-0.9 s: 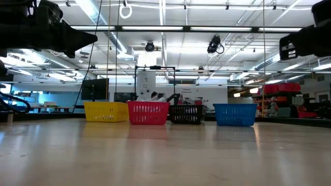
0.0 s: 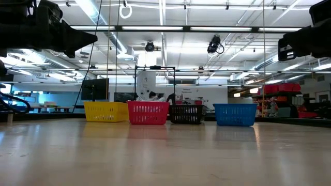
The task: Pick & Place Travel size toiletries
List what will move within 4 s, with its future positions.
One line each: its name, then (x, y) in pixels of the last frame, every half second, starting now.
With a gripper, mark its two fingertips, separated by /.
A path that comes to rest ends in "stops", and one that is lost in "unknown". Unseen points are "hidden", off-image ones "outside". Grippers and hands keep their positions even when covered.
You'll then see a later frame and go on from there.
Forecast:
robot's left gripper: (97, 38)/(97, 38) (97, 38)/(97, 38) (97, 38)/(97, 38) (102, 53)/(102, 52) (86, 66)/(85, 66) (81, 41)/(80, 40) stops

